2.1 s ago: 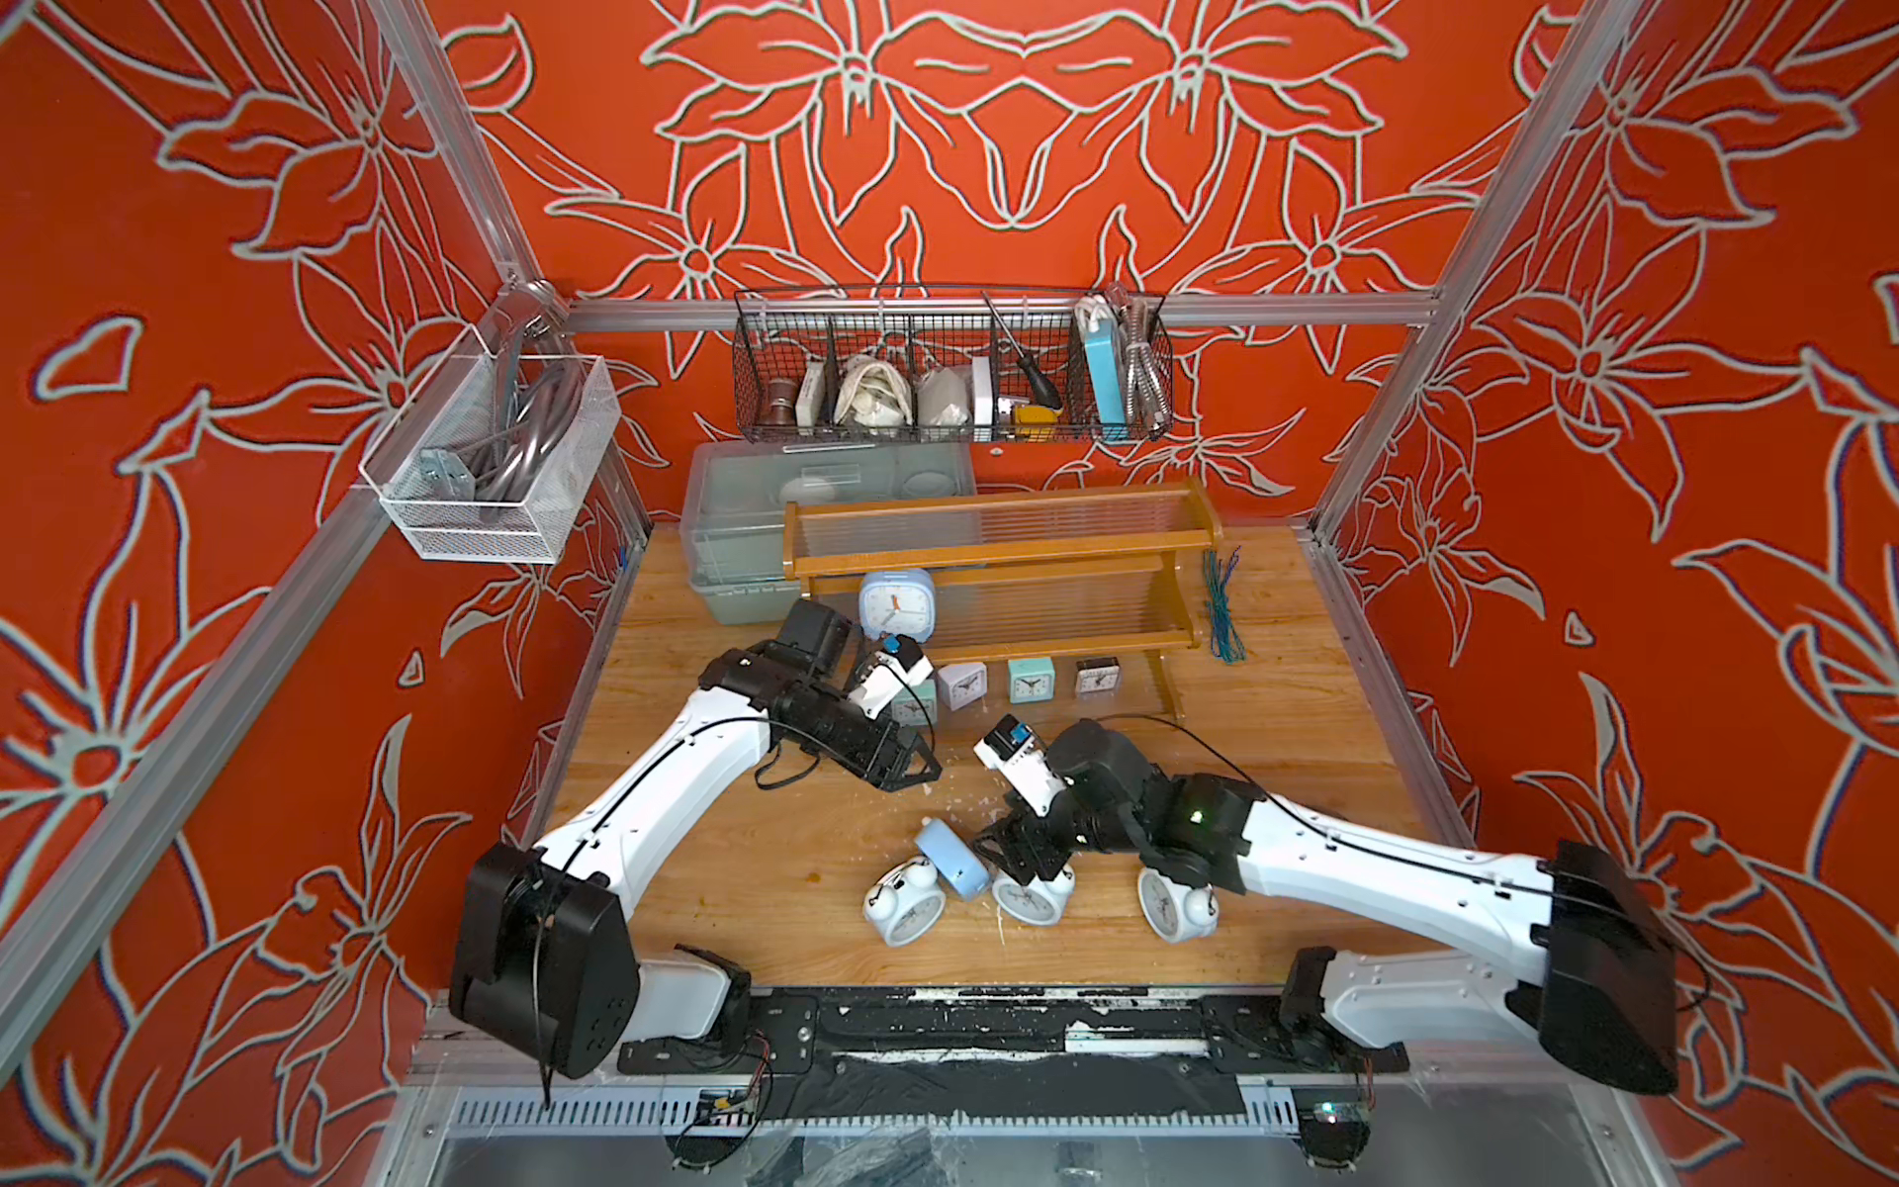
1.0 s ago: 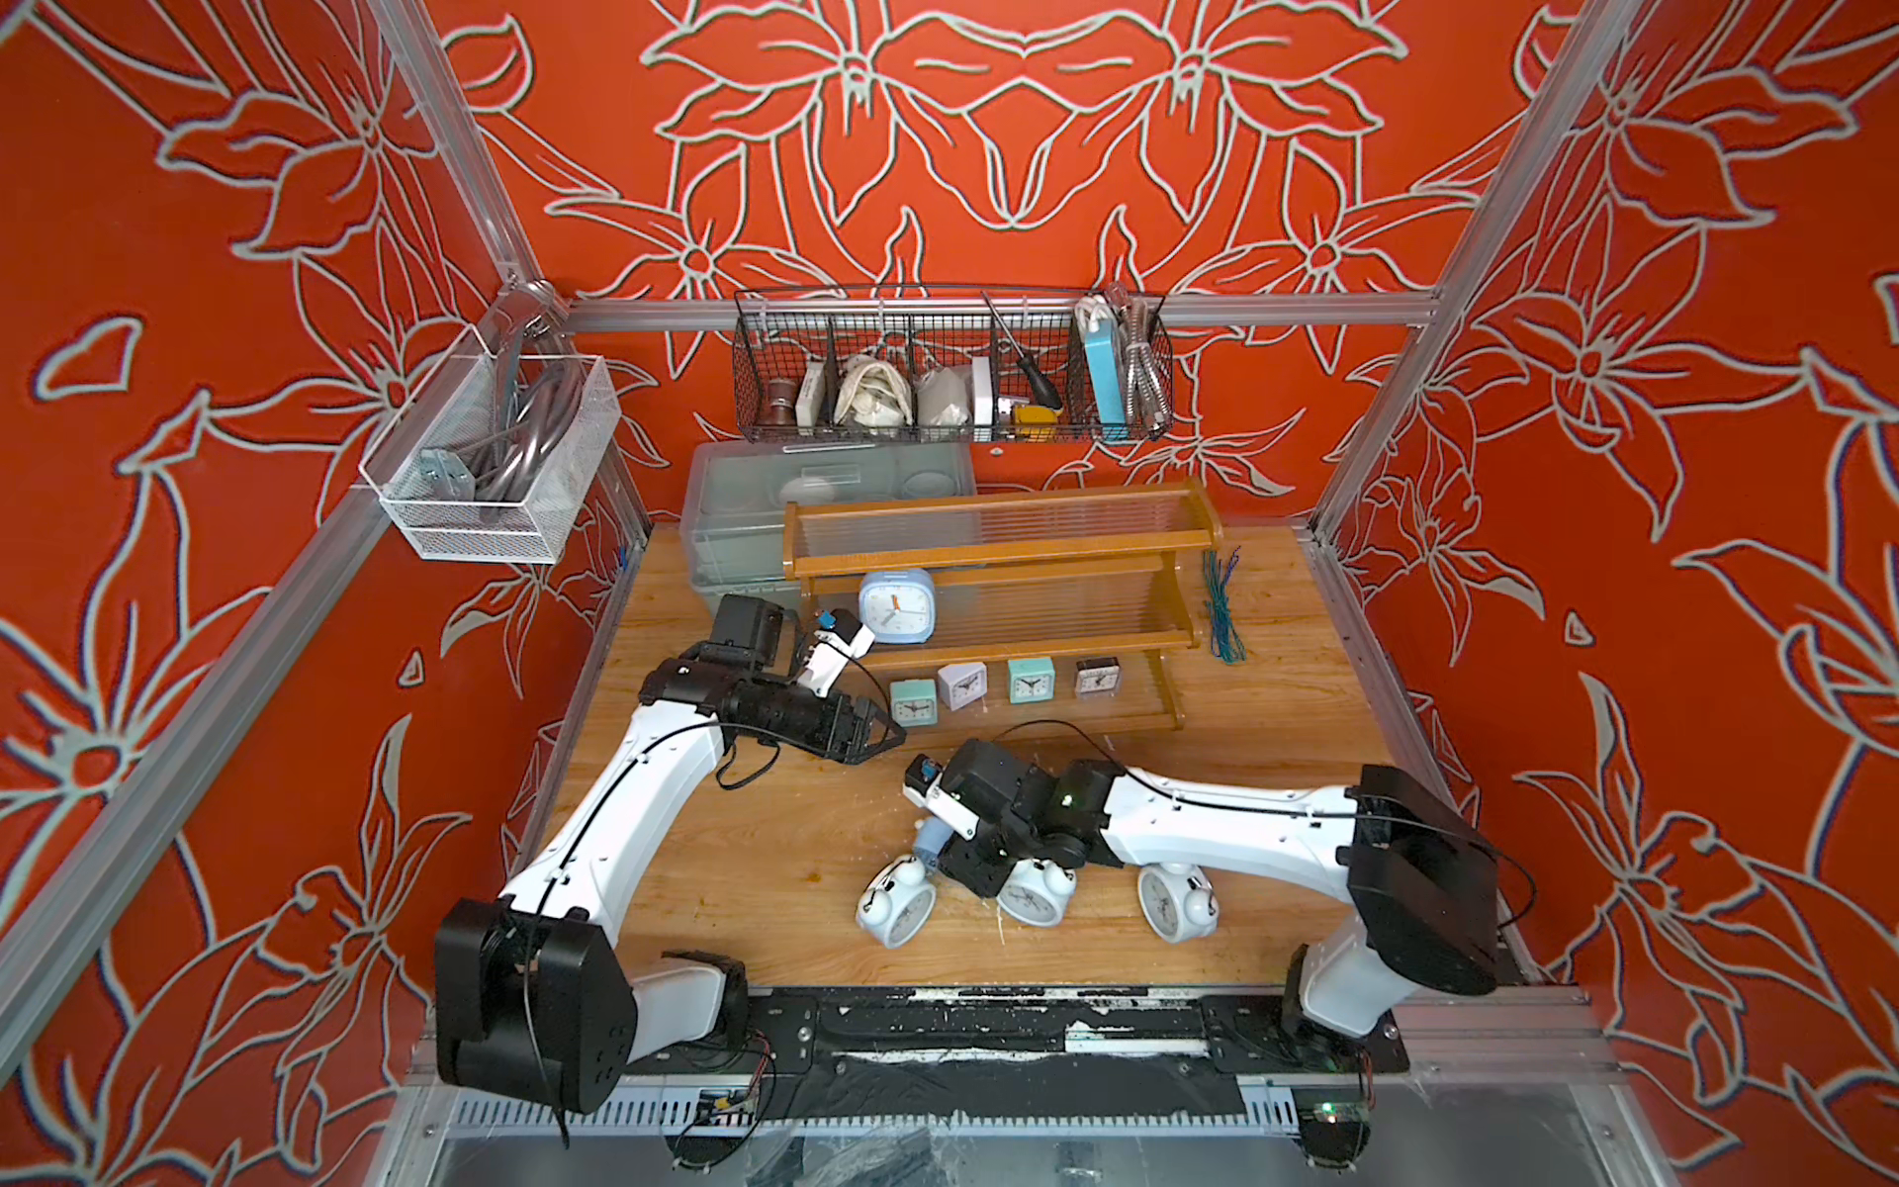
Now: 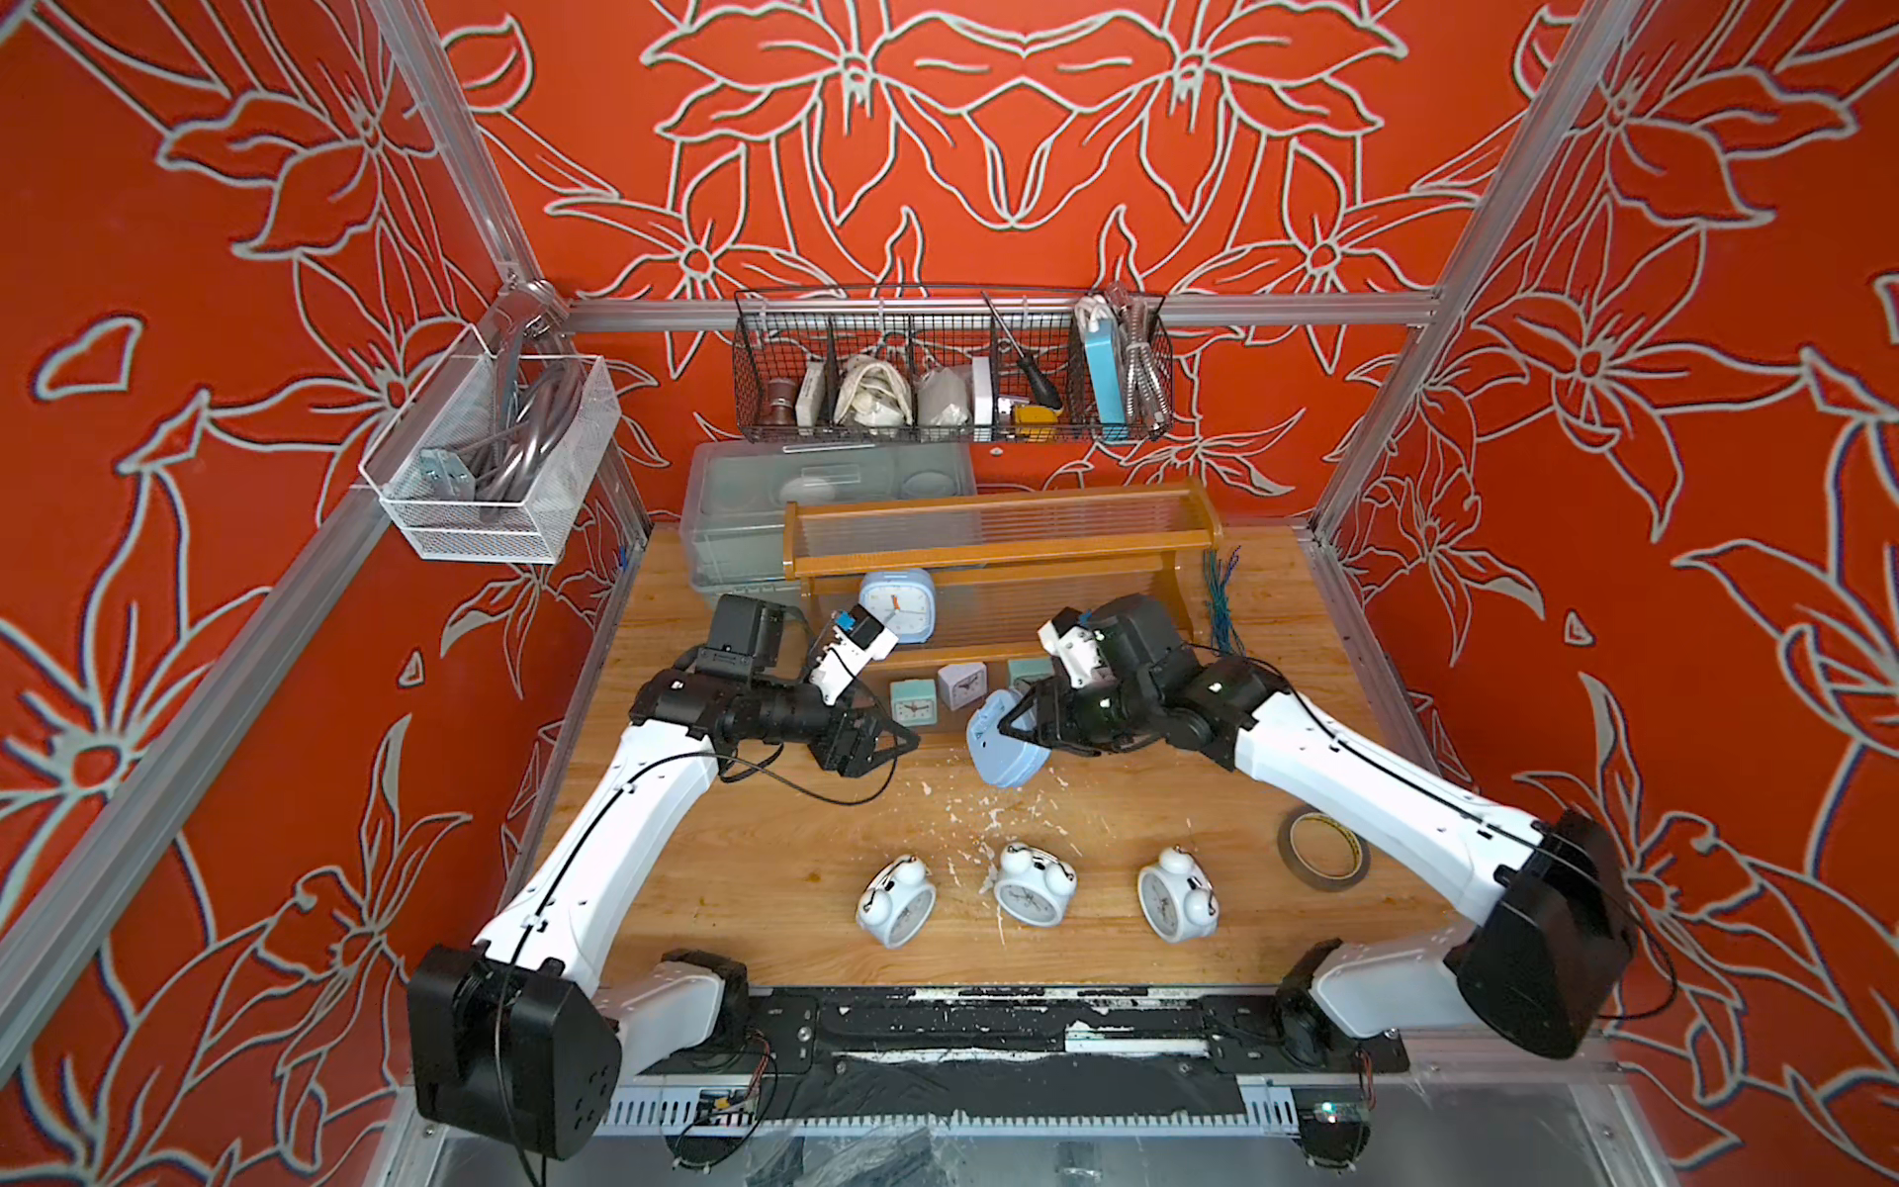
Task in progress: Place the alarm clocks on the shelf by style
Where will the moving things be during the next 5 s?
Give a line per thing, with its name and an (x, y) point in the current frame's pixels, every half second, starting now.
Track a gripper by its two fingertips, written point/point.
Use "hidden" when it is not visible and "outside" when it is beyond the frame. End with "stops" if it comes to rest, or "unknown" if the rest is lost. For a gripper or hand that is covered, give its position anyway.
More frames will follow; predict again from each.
light blue square alarm clock: (1006, 742) (1018, 745) (1028, 751) (1034, 755) (1036, 755) (1038, 748) (1028, 751) (1007, 762) (995, 776) (991, 791) (991, 792)
robot's left gripper: (888, 707)/(916, 742) (935, 721)/(946, 791) (965, 713)/(977, 786) (999, 727)/(1007, 794) (1003, 739)/(1008, 781) (999, 748)/(1005, 786) (995, 738)/(1004, 774) (973, 745)/(981, 780) (960, 767)/(965, 797) stops
robot's right gripper: (1000, 728)/(1024, 734) (1036, 717)/(1048, 748) (1037, 721)/(1046, 756) (1040, 724)/(1048, 759) (1041, 723)/(1049, 759) (1037, 721)/(1050, 778) (1039, 713)/(1061, 789) (1073, 676)/(1109, 702) (1088, 711)/(1109, 677) (1055, 794)/(1057, 733) (1030, 806)/(1030, 753)

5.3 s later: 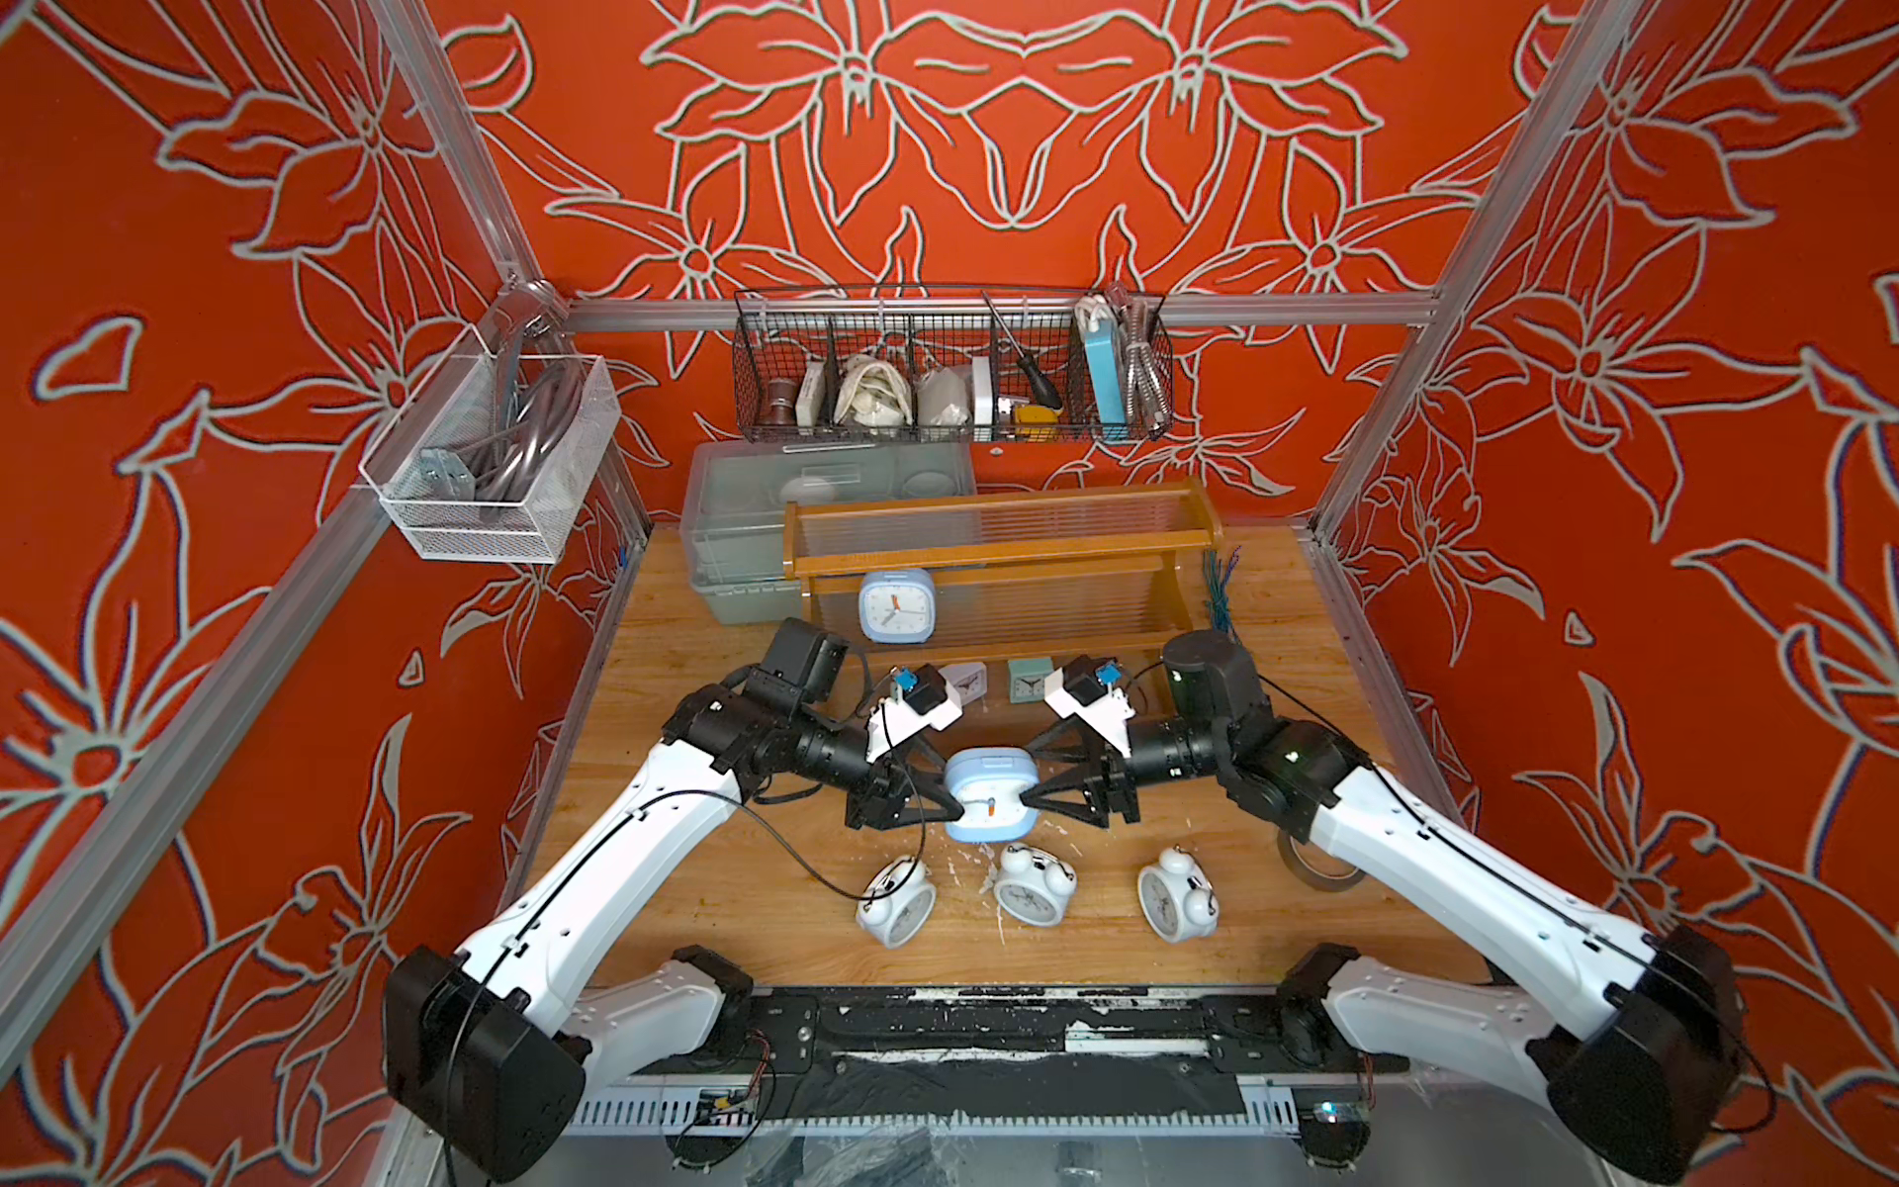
light blue square alarm clock: (991, 792) (993, 789) (1008, 750) (1030, 659) (1023, 623) (1022, 613) stops
robot's left gripper: (957, 781)/(959, 810) (958, 778)/(960, 807) (944, 755)/(955, 800) (907, 738)/(926, 779) stops
robot's right gripper: (1022, 799)/(1023, 755) (1019, 790)/(1019, 758) (1035, 759)/(1041, 729) (1051, 661)/(1064, 636) (1040, 624)/(1055, 601) (1040, 602)/(1058, 580) (1036, 603)/(1053, 582) (1034, 602)/(1053, 581) (1033, 600)/(1052, 579) (1033, 605)/(1060, 576) (1038, 614)/(1072, 581)

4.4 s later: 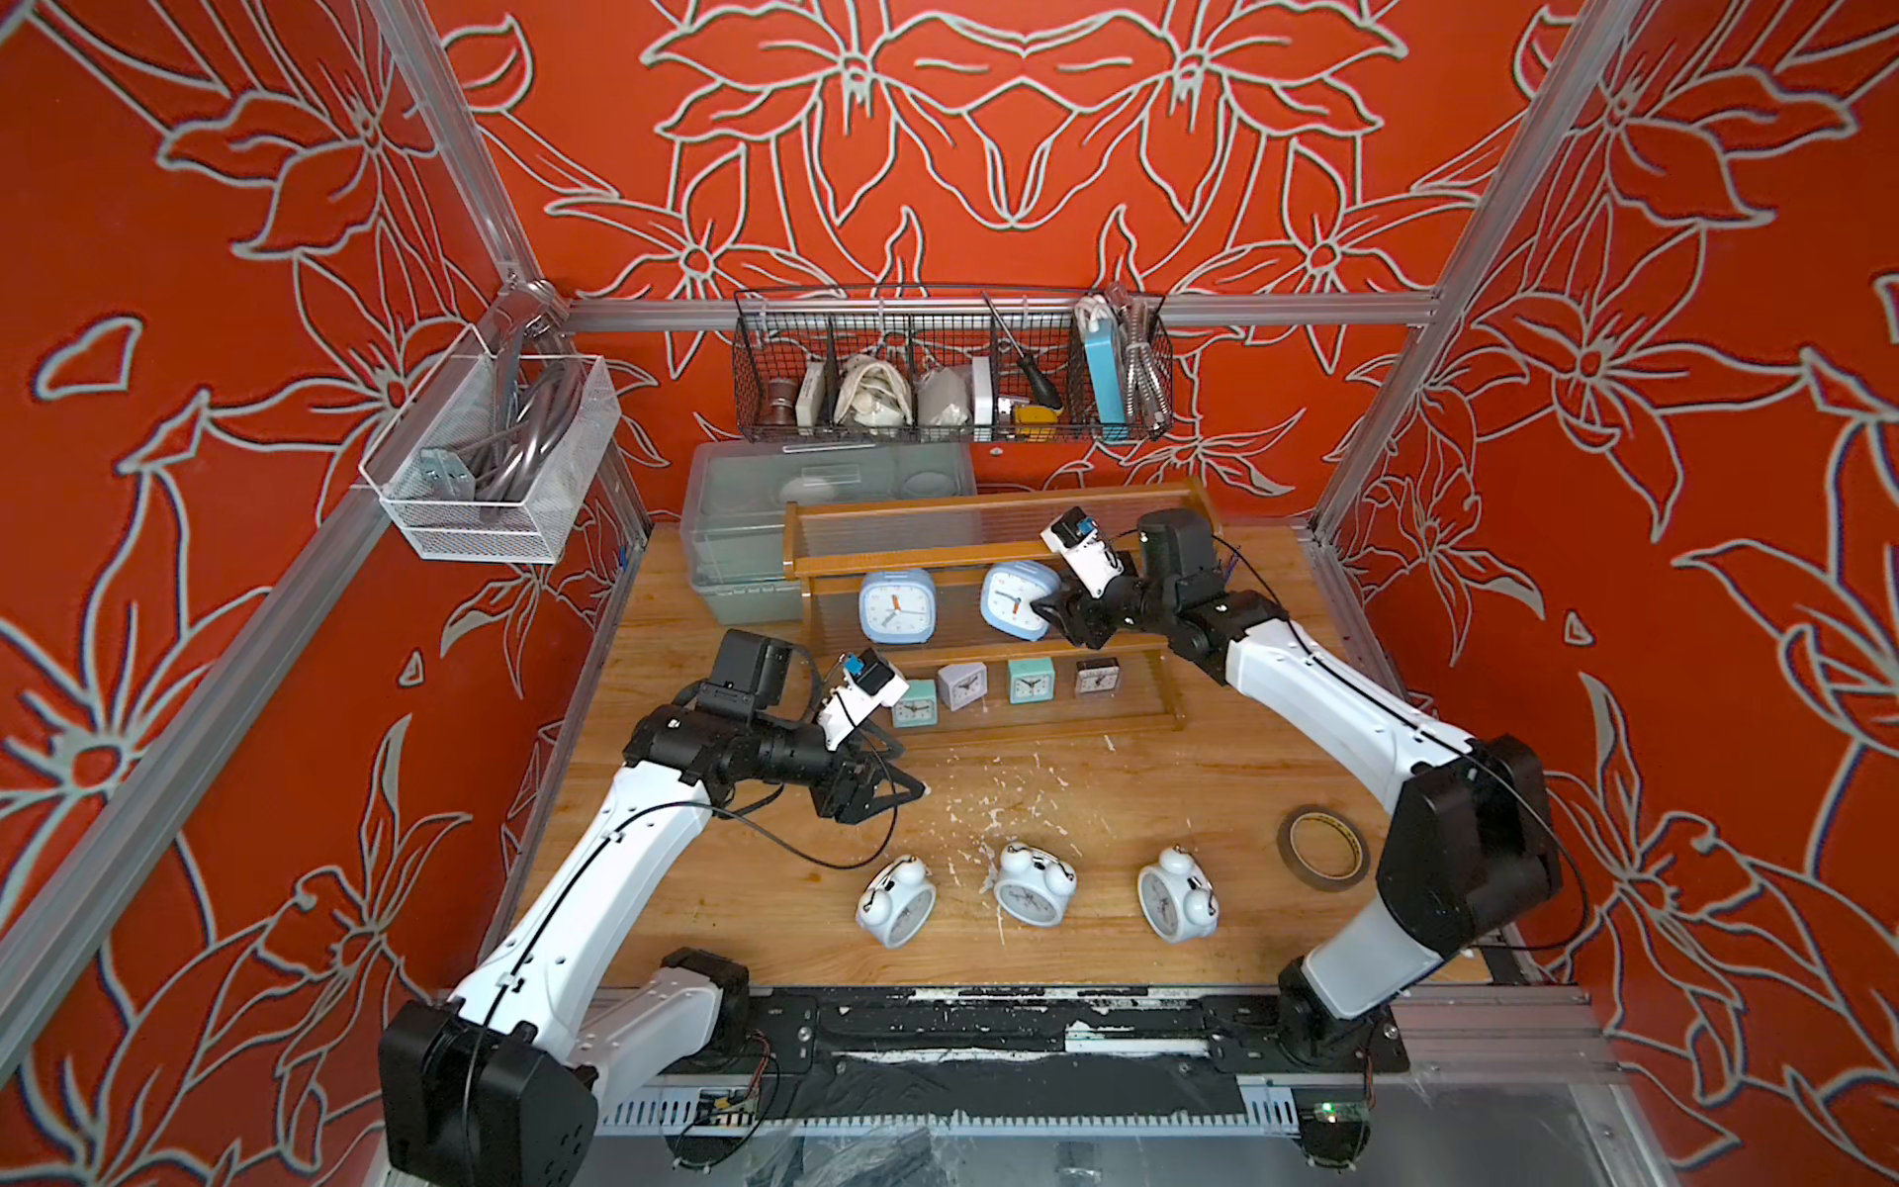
robot's left gripper: (901, 752)/(920, 790) (900, 751)/(919, 789) (898, 750)/(917, 787) (898, 753)/(917, 789) (897, 752)/(916, 788) (883, 751)/(906, 790) (861, 804)/(893, 861) (863, 844)/(891, 915) (873, 858)/(897, 929) (882, 867)/(902, 930) (883, 875)/(897, 921)
robot's right gripper: (1033, 604)/(1059, 576) (1036, 612)/(1070, 579) (1040, 616)/(1073, 585) (1045, 615)/(1074, 588) (1051, 613)/(1080, 588) (1058, 631)/(1114, 591) (1059, 695)/(1112, 658) (1076, 708)/(1132, 670) stops

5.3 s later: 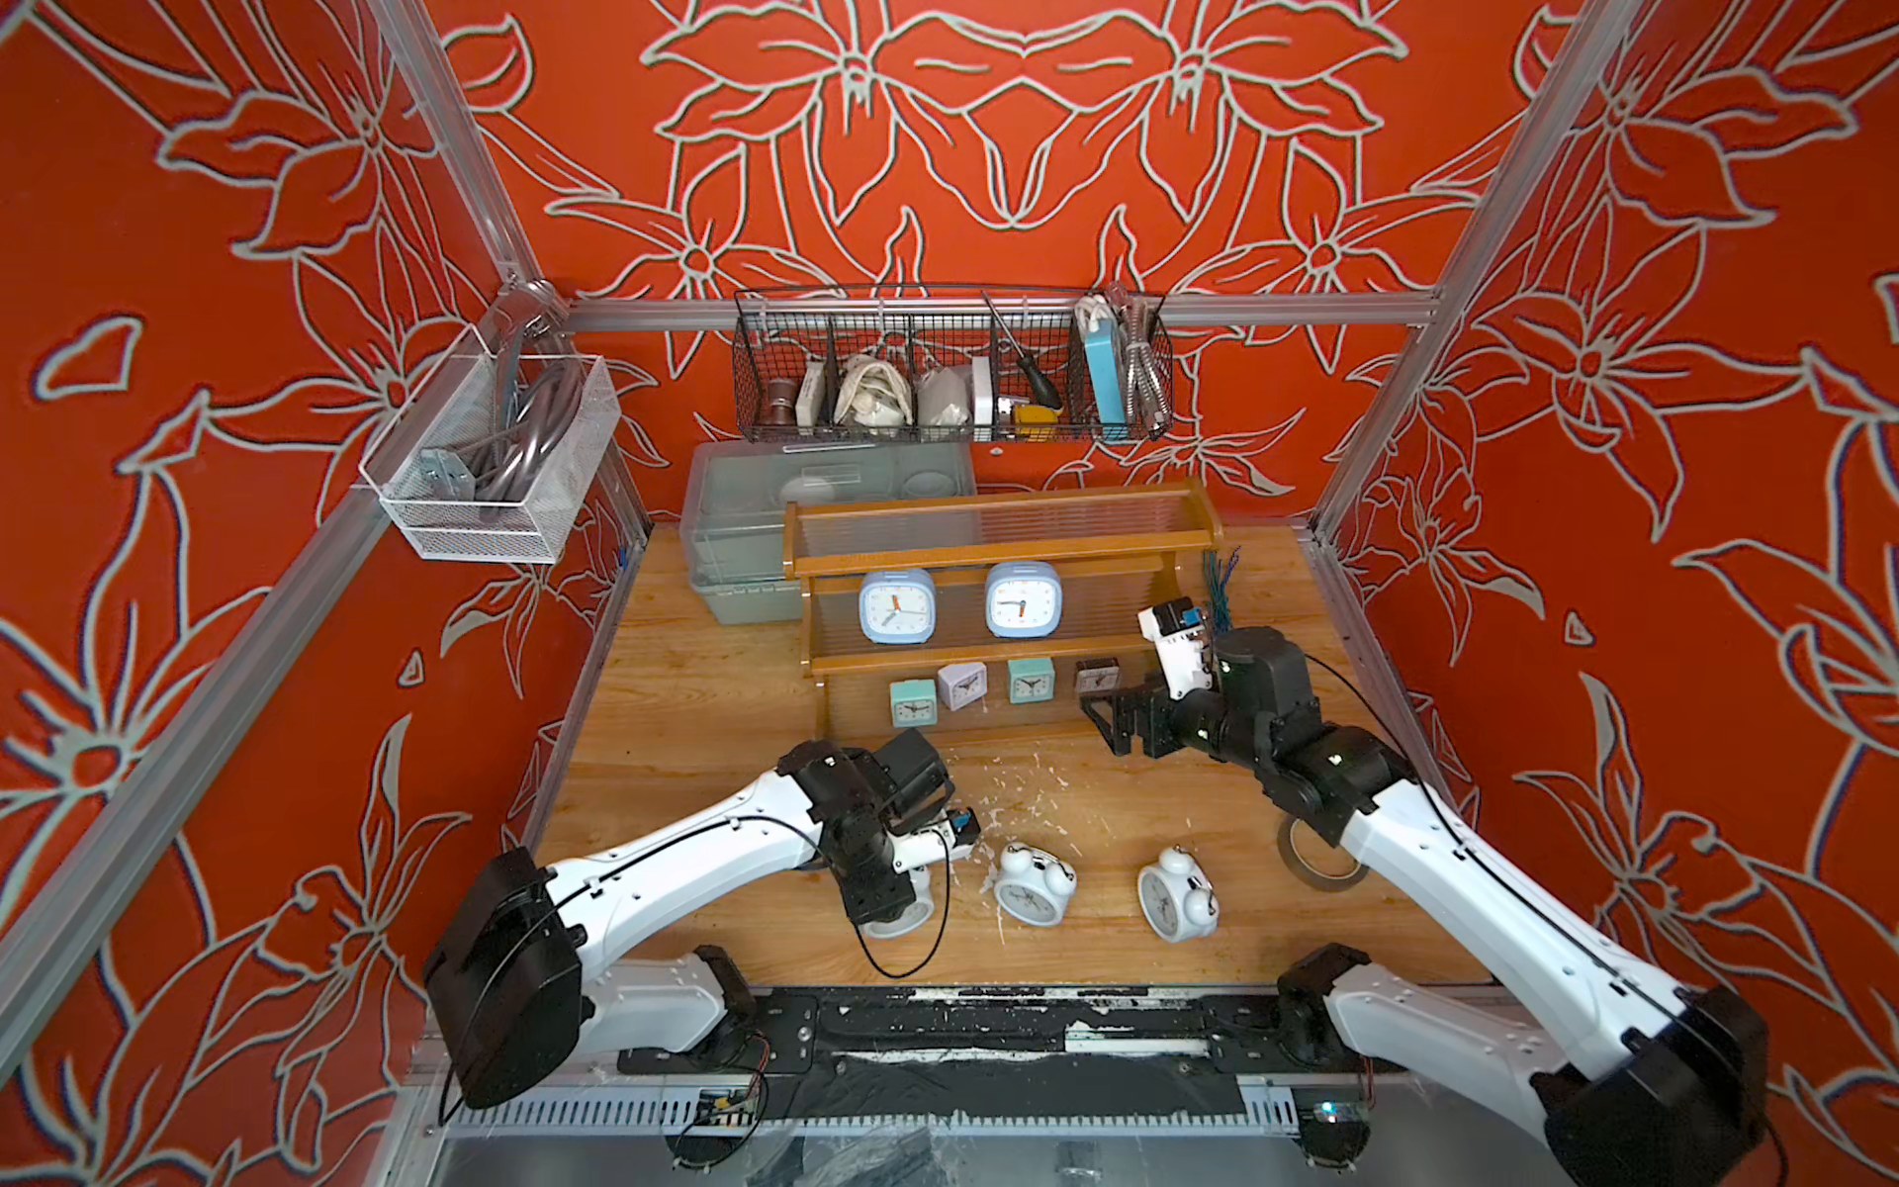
white twin-bell alarm clock: (896, 896) (908, 864) (923, 858) (943, 848) (944, 843) (939, 843) (942, 836) (970, 798) (1003, 724) stops
robot's left gripper: (882, 876)/(893, 915) (890, 840)/(899, 879) (907, 832)/(906, 874) (926, 819)/(925, 861) (925, 818)/(925, 859) (921, 819)/(921, 860) (921, 814)/(922, 858) (938, 753)/(949, 818) (956, 691)/(965, 739) (962, 702)/(965, 741) (964, 709)/(966, 732)
robot's right gripper: (1082, 702)/(1143, 681) (1055, 737)/(1102, 706) (1011, 808)/(1032, 745) (982, 864)/(985, 792) (963, 871)/(968, 805) (956, 862)/(959, 804) (953, 855)/(953, 812) (987, 824)/(994, 788) (1025, 740)/(1035, 718) (1017, 726)/(1023, 710) (1013, 727)/(1019, 707)

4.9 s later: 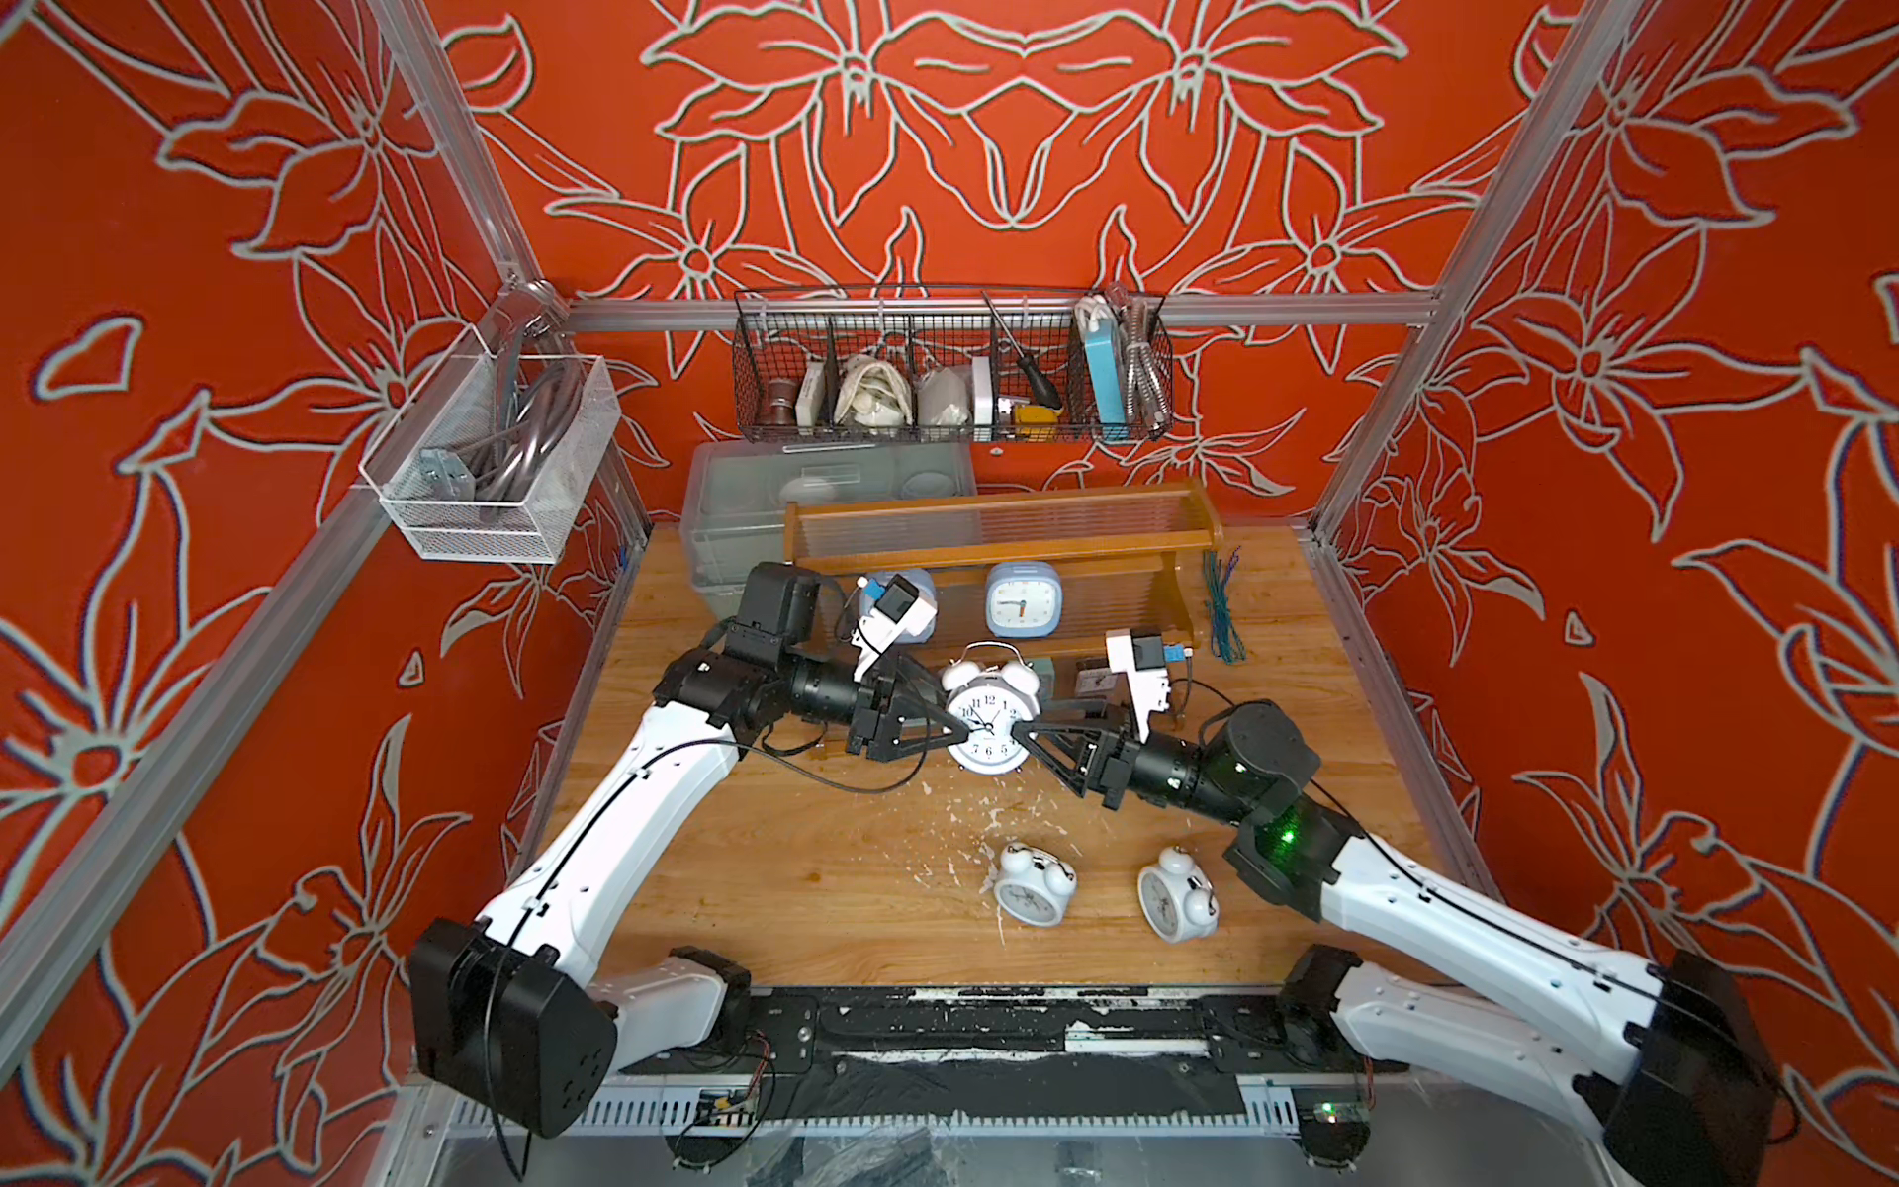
white twin-bell alarm clock: (991, 715) (988, 728) (986, 729) (979, 666) (969, 559) (932, 490) (909, 486) stops
robot's left gripper: (965, 707)/(966, 734) (962, 720)/(964, 742) (961, 722)/(963, 746) (939, 704)/(945, 746) (880, 685)/(893, 724) (868, 713)/(882, 752) stops
robot's right gripper: (1015, 726)/(1020, 708) (1007, 732)/(1022, 699) (1005, 746)/(1015, 720) (1020, 707)/(1028, 681) (1004, 567)/(1006, 541) (949, 473)/(949, 451) (922, 486)/(925, 470) (916, 500)/(920, 481) (916, 502)/(920, 480) (919, 511)/(925, 485) (919, 532)/(933, 486)

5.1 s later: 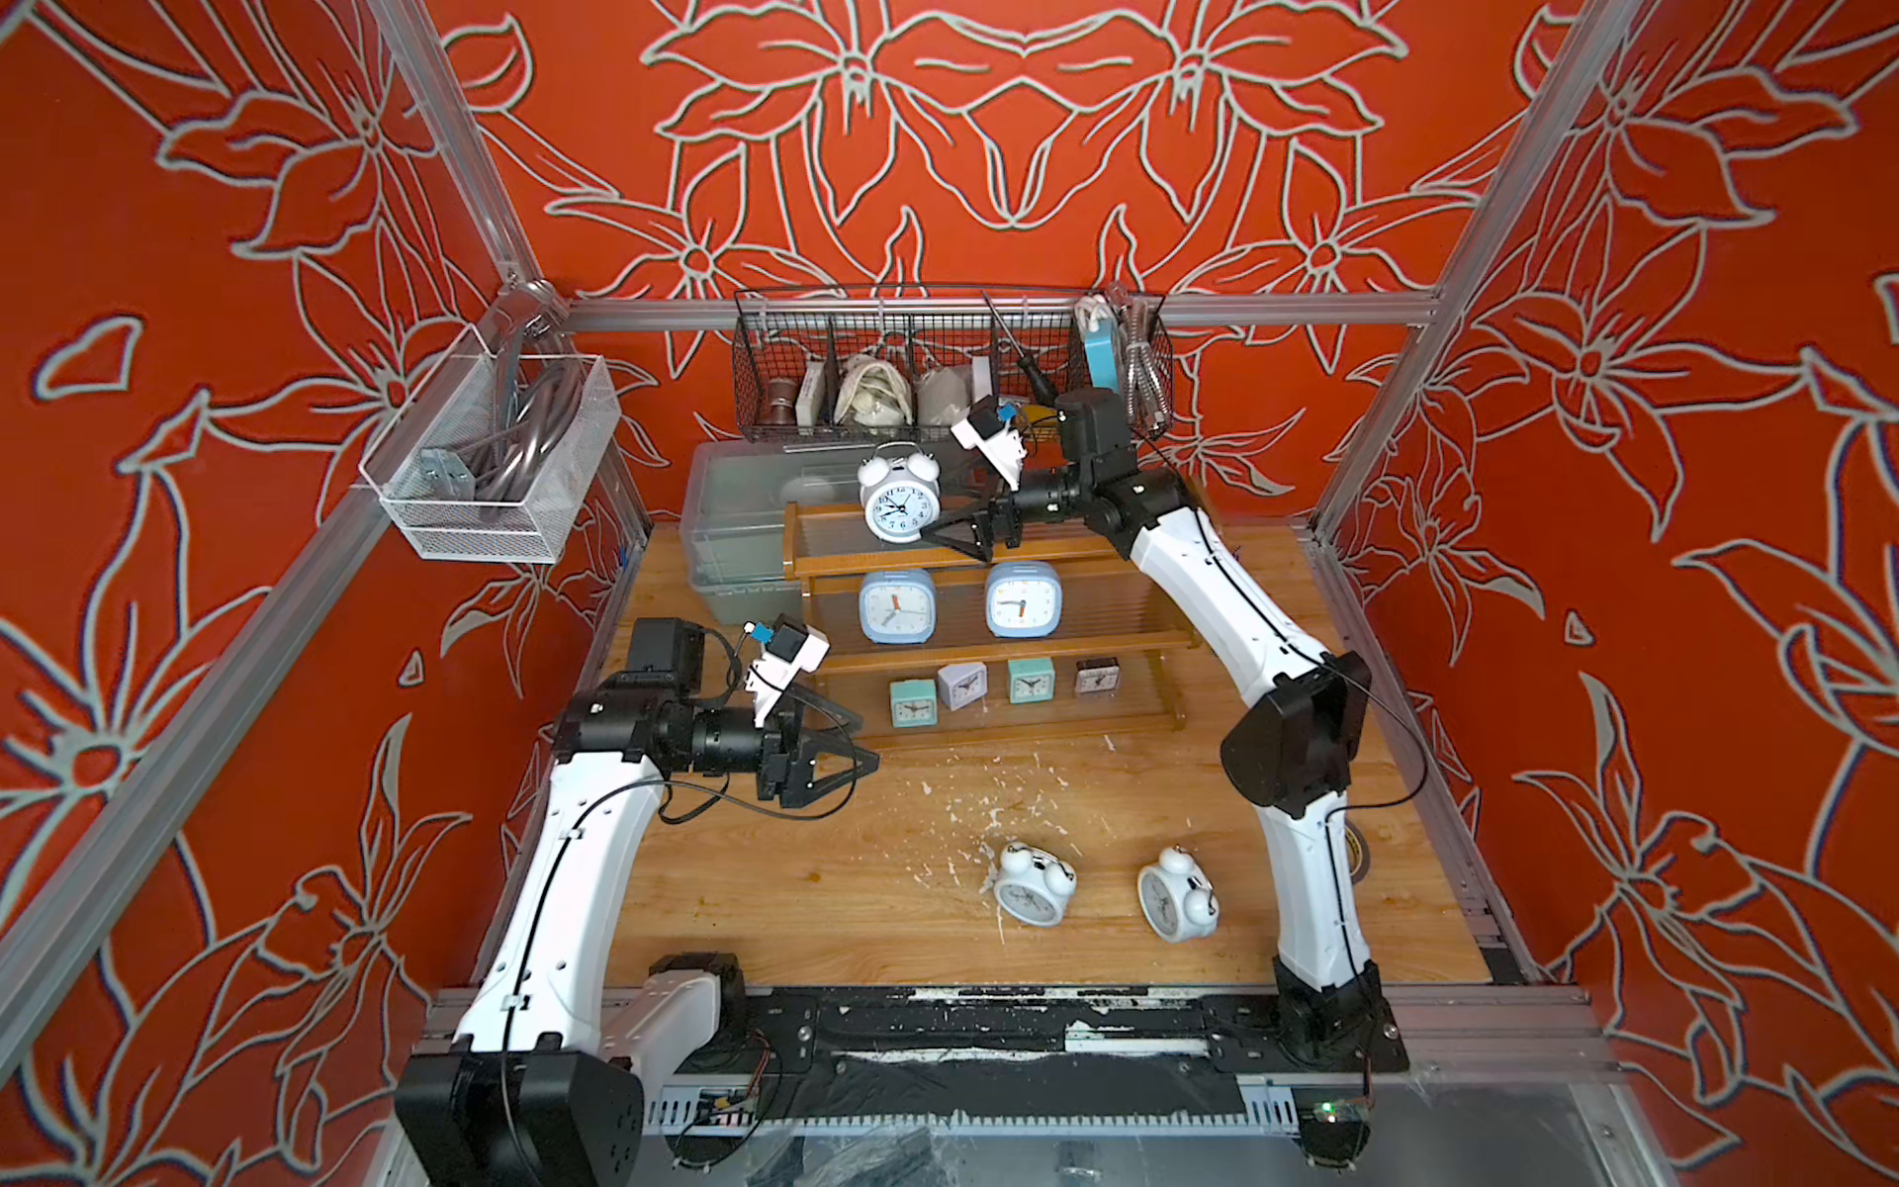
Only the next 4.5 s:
white twin-bell alarm clock: (1032, 884) (1032, 884) (1032, 884) (1032, 884) (1036, 884) (1036, 887) (1017, 866) (990, 832) (973, 813) (973, 816)
robot's left gripper: (861, 723)/(875, 761) (876, 733)/(890, 775) (940, 790)/(950, 847) (988, 831)/(988, 897) (1017, 841)/(1014, 907) (1023, 859)/(1020, 905) (1007, 862)/(1004, 897) (969, 807)/(967, 844) (956, 790)/(954, 828) (956, 792)/(954, 829)
robot's right gripper: (922, 532)/(937, 485) (958, 554)/(984, 506) (1005, 660)/(1038, 609) (1071, 685)/(1123, 635) (1107, 703)/(1169, 657) (1112, 697)/(1178, 660) (1091, 712)/(1151, 675) (1063, 725)/(1108, 681) (1025, 788)/(1050, 728) (1007, 821)/(1018, 761)

